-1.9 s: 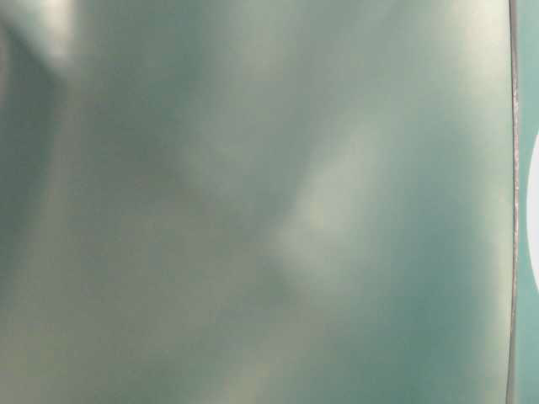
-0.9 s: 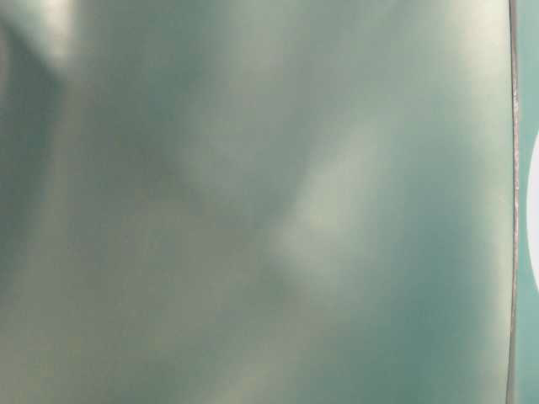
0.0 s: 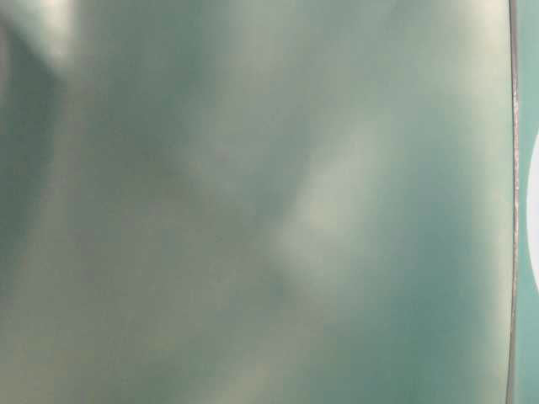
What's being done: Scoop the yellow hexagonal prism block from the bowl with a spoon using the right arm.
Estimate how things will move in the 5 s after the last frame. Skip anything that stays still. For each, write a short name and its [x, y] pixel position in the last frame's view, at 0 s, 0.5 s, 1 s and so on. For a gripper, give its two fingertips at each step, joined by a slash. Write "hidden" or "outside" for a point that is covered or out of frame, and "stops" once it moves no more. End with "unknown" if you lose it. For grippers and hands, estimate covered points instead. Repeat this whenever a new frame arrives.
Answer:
red plastic spoon: hidden hidden hidden hidden hidden hidden [493, 61] [501, 85] [517, 99] hidden hidden
robot's right gripper: outside outside outside outside outside outside outside [456, 75]/[456, 76] [492, 103]/[489, 100] [513, 76]/[508, 76] [521, 87]/[514, 86]

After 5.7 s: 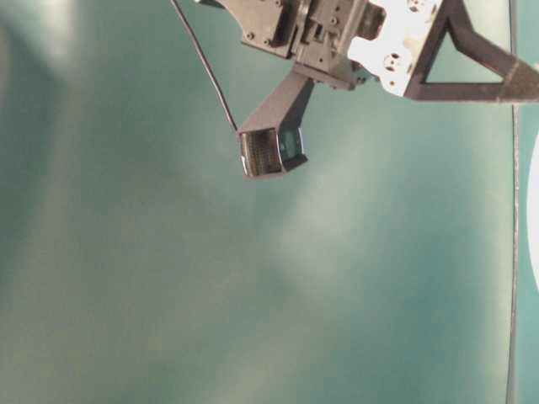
red plastic spoon: hidden [536, 118] [533, 140] [511, 188] [474, 226] [390, 193] [355, 111] [335, 80] [383, 91] [447, 97] [495, 86]
robot's right gripper: outside outside outside [533, 218]/[524, 204] [432, 226]/[435, 213] [337, 187]/[351, 180] [310, 84]/[330, 86] [284, 50]/[307, 57] [339, 68]/[355, 70] [422, 91]/[422, 86] [481, 83]/[473, 77]

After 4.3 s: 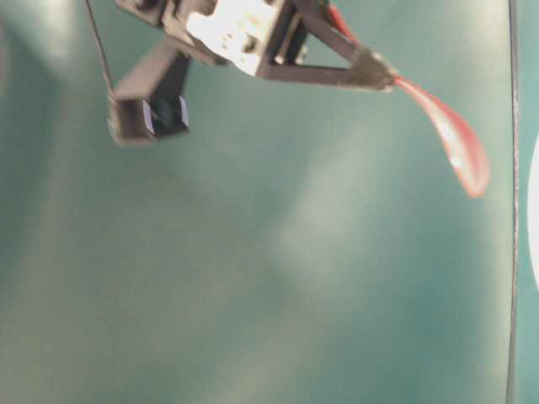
red plastic spoon: [421, 99] [484, 92] [513, 77] [528, 79] [522, 103] [489, 145] [456, 188] [429, 212] [417, 207] [418, 186] [422, 130]
robot's right gripper: [387, 91]/[393, 89] [463, 89]/[457, 83] [508, 80]/[497, 75] [536, 88]/[523, 81] outside [530, 204]/[520, 187] [466, 220]/[465, 201] [391, 207]/[399, 191] [376, 206]/[386, 190] [377, 205]/[386, 190] [379, 153]/[390, 143]

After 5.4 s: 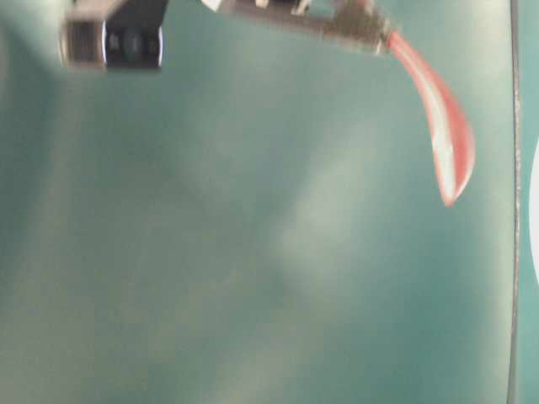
robot's right gripper: [377, 34]/[397, 41] outside outside outside outside outside outside outside outside outside outside

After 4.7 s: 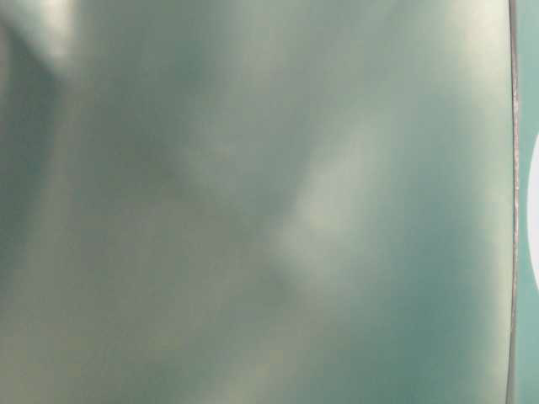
red plastic spoon: hidden hidden hidden [519, 34] [479, 42] [476, 60] [495, 83] [511, 90] [526, 98] [532, 111] [536, 128]
robot's right gripper: outside outside outside outside outside/[418, 4] [447, 43]/[442, 55] [473, 77]/[465, 87] [516, 83]/[503, 92] outside/[527, 115] outside/[537, 132] outside

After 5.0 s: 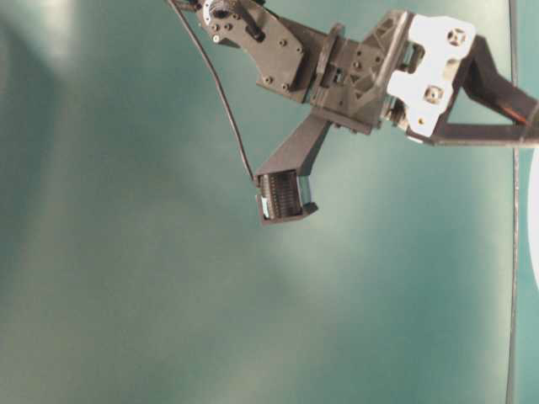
red plastic spoon: [536, 128] [534, 159] [533, 180] [531, 192] [530, 197] [527, 202] [515, 209] [497, 212] [461, 192] [422, 168] [392, 150]
yellow hexagonal prism block: hidden hidden hidden hidden hidden hidden hidden [515, 288] [475, 263] [428, 234] [392, 212]
robot's right gripper: outside outside outside/[533, 196] outside/[526, 206] outside/[522, 211] [526, 218]/[509, 212] [505, 215]/[491, 208] [474, 202]/[464, 195] [433, 178]/[427, 174] [385, 135]/[383, 136] [367, 99]/[367, 105]

